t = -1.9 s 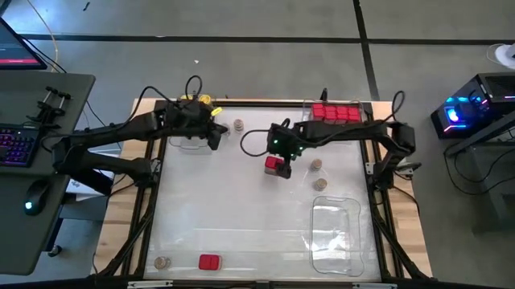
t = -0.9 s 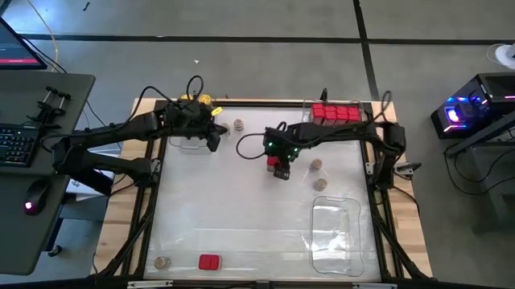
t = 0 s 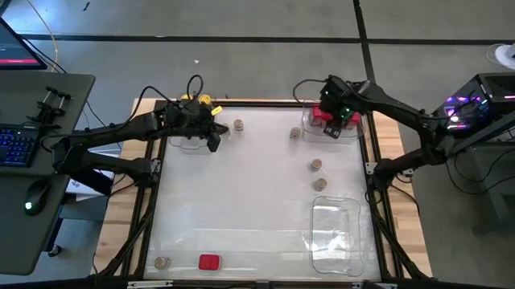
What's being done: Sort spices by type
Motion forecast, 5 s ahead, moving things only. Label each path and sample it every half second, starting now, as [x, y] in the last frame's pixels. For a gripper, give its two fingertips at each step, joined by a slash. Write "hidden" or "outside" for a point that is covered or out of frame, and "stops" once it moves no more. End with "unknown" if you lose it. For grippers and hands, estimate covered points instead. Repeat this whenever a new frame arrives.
red-lidded square spice jar: [328, 117] [319, 126] [316, 127] [315, 127] [315, 126] [315, 126] [314, 126] [315, 126] [330, 126] [345, 127] [347, 127]
robot's right gripper: [330, 126]/[335, 117] [322, 133]/[323, 124] [317, 133]/[317, 125] [316, 135]/[316, 124] [324, 130]/[324, 118] [317, 131]/[317, 130] [313, 125]/[313, 125] [309, 126]/[309, 126] [327, 127]/[327, 127] [343, 124]/[343, 124] [347, 123]/[347, 123]

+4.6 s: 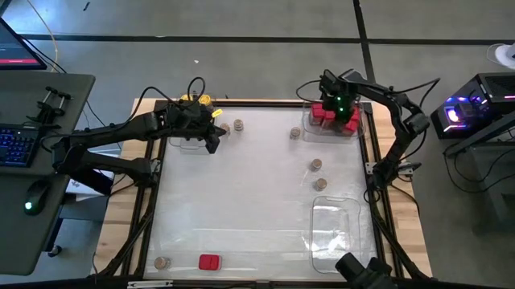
robot's right gripper: [345, 124]/[345, 124] [347, 123]/[347, 123] [348, 127]/[348, 127] [350, 131]/[350, 131] [348, 129]/[348, 129] [351, 134]/[351, 134] [354, 132]/[354, 132] [354, 129]/[354, 129] [351, 125]/[351, 125] [352, 129]/[352, 129] [358, 131]/[358, 131]

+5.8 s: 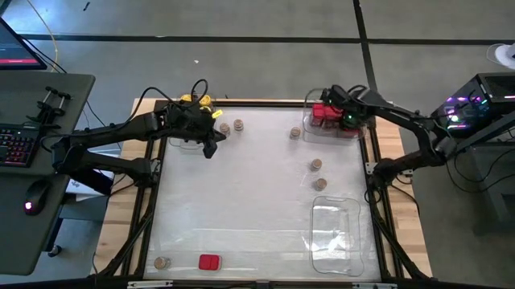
red-lidded square spice jar: [209, 262] [209, 262] [209, 262] [209, 262] [209, 262] [209, 262] [209, 262] [209, 262] [209, 263] [209, 263] [233, 220]
robot's left gripper: [226, 137]/[226, 137] [226, 138]/[226, 138] [226, 138]/[226, 138] [226, 138]/[226, 138] [226, 137]/[226, 137] [225, 137]/[225, 137] [223, 158]/[223, 158] [199, 235]/[198, 238] [206, 262]/[206, 262] [210, 265]/[210, 265] [229, 221]/[229, 221]
robot's right gripper: [346, 129]/[346, 129] [338, 127]/[338, 127] [337, 123]/[337, 123] [329, 125]/[329, 125] [327, 122]/[327, 122] [330, 102]/[330, 102] [282, 117]/[282, 117] [285, 113]/[285, 113] [289, 112]/[289, 112] [291, 115]/[291, 115] [296, 111]/[296, 111]

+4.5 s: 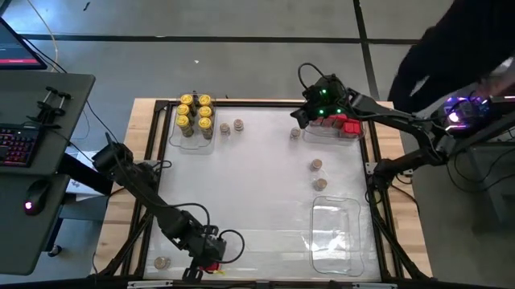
red-lidded square spice jar: [209, 263] [233, 220] [258, 173] [263, 162] [263, 161] [263, 161] [263, 161] [263, 161] [273, 134] [313, 118] [326, 120]
robot's left gripper: [210, 265]/[210, 265] [229, 221]/[229, 221] [268, 163]/[268, 163] [254, 138]/[254, 138] [208, 111]/[208, 111] [212, 126]/[212, 126] [216, 129]/[216, 129] [217, 126]/[217, 126] [220, 116]/[220, 116] [229, 116]/[229, 116] [228, 123]/[228, 123]
robot's right gripper: [291, 115]/[291, 115] [296, 111]/[296, 111] [311, 107]/[311, 107] [297, 109]/[297, 108] [261, 146]/[262, 133] [265, 169]/[260, 154] [267, 168]/[263, 154] [267, 166]/[265, 155] [268, 142]/[270, 132] [315, 124]/[320, 115] [330, 126]/[334, 117]

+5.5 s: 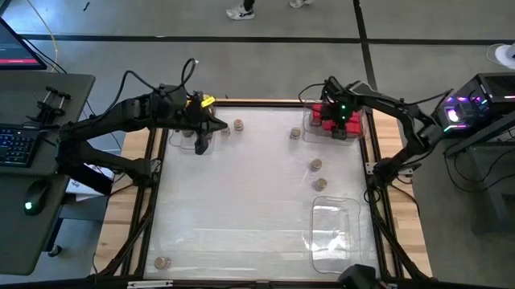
robot's left gripper: [227, 125]/[227, 125] [226, 126]/[226, 126] [227, 128]/[227, 128] [226, 129]/[226, 129] [218, 130]/[218, 130] [225, 140]/[225, 140] [224, 169]/[224, 169] [225, 168]/[225, 168] [233, 158]/[233, 158] [236, 164]/[236, 164] [239, 167]/[239, 167]
robot's right gripper: [334, 133]/[335, 124] [336, 132]/[337, 123] [337, 133]/[339, 121] [334, 119]/[338, 104] [303, 105]/[312, 98] [308, 147]/[317, 134] [314, 161]/[327, 149] [314, 182]/[330, 178] [309, 186]/[325, 183] [313, 187]/[324, 185] [313, 186]/[319, 178]

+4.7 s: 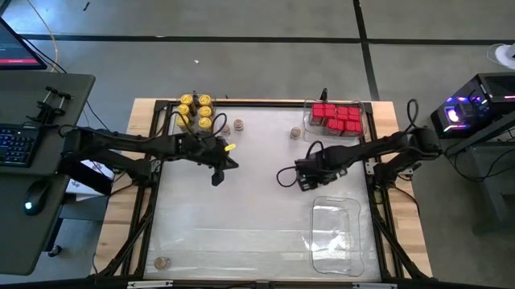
robot's right gripper: [313, 184]/[322, 181] [334, 200]/[339, 191] [343, 228]/[345, 218] [345, 226]/[347, 215] [350, 229]/[351, 217] [320, 174]/[330, 167] [311, 160]/[321, 157] [312, 164]/[322, 162] [308, 166]/[317, 163] [310, 164]/[316, 162] [325, 159]/[330, 156]

